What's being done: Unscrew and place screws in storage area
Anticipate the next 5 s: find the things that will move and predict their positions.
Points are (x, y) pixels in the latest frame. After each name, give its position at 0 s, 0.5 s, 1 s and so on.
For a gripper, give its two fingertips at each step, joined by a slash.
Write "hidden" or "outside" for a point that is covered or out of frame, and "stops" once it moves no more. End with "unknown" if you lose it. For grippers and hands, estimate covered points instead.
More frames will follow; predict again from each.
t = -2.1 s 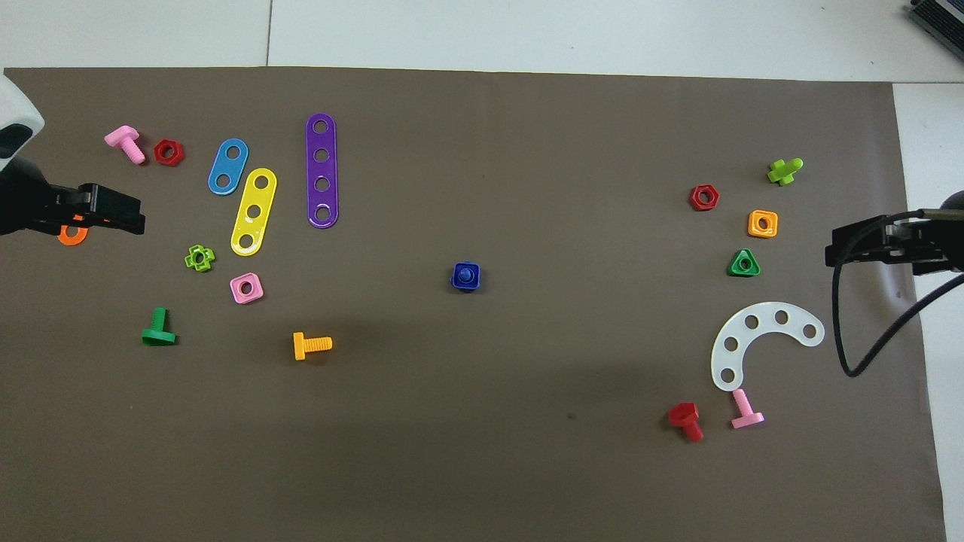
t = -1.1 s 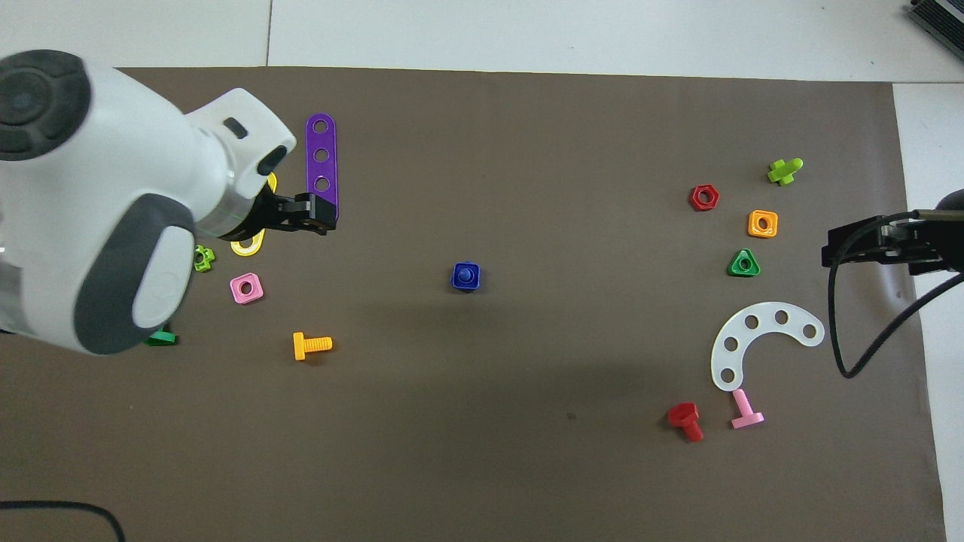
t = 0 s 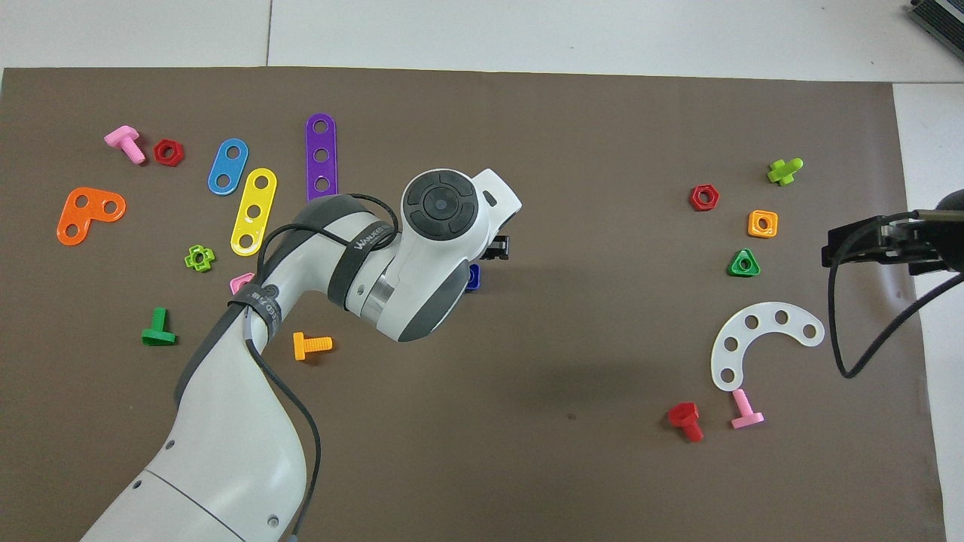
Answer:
blue square nut: (467, 277) hidden hidden hidden hidden hidden hidden hidden hidden (413, 241) (323, 261)
robot's left gripper: (486, 249)/(435, 247) (492, 270)/(444, 265) (492, 275)/(447, 270) (488, 276)/(450, 272) (483, 279)/(450, 275) (480, 278)/(452, 275) (478, 278)/(452, 275) (476, 277)/(450, 274) (474, 267)/(447, 265) (425, 239)/(398, 237) (334, 263)/(308, 255)

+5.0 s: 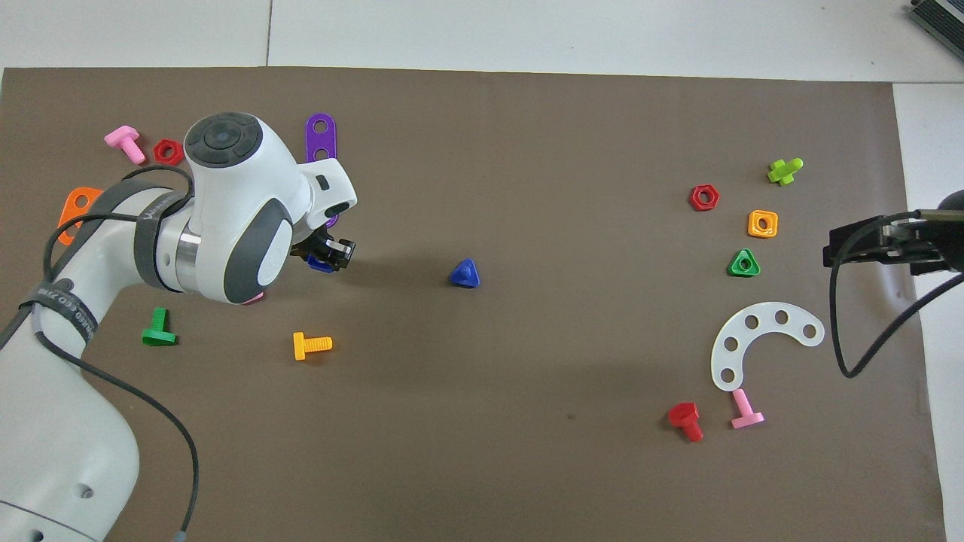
blue triangular-head screw: (465, 274) (465, 274) (465, 274) (465, 274) (465, 274) hidden hidden hidden hidden (551, 232) (671, 225)
robot's left gripper: (335, 261)/(310, 254) (324, 262)/(273, 247) (230, 231)/(166, 220) (123, 247)/(45, 243) (119, 215)/(39, 222) (121, 218)/(42, 226) (132, 235)/(55, 238) (123, 236)/(46, 239) stops
robot's right gripper: (913, 264)/(830, 256) (829, 244)/(752, 241) (610, 239)/(546, 230) (507, 252)/(451, 248) (490, 266)/(448, 266) (481, 278)/(454, 278) (475, 276)/(451, 276) (475, 275)/(457, 275) (474, 271)/(464, 272) (538, 232)/(526, 232) (688, 215)/(676, 215)

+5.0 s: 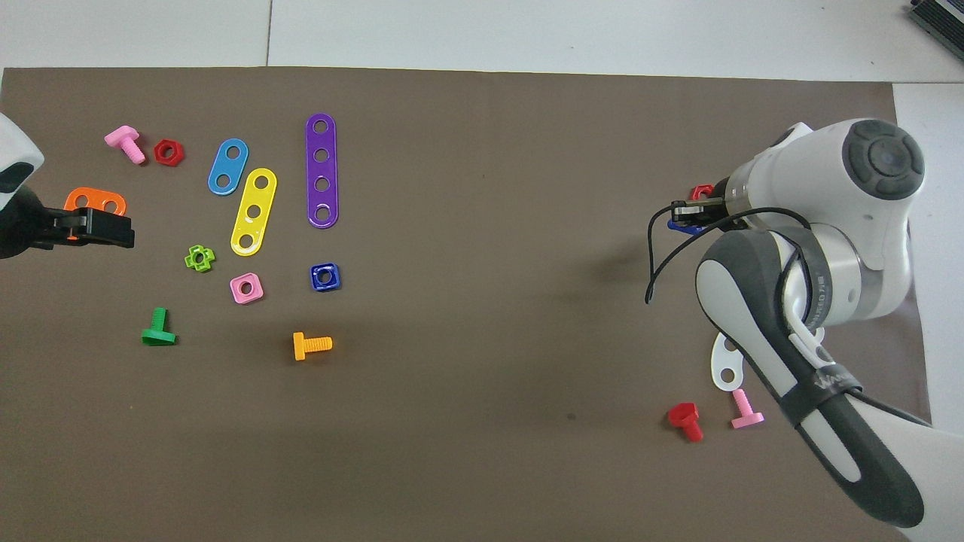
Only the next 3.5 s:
blue triangular-head screw: (684, 224) (683, 246) (681, 257) stops
robot's right gripper: (694, 218)/(683, 218) (689, 250)/(679, 251) (697, 256)/(676, 256) (779, 219)/(717, 214) (936, 245)/(855, 232) (949, 264)/(866, 250) (953, 262)/(867, 250) (945, 255)/(858, 245)

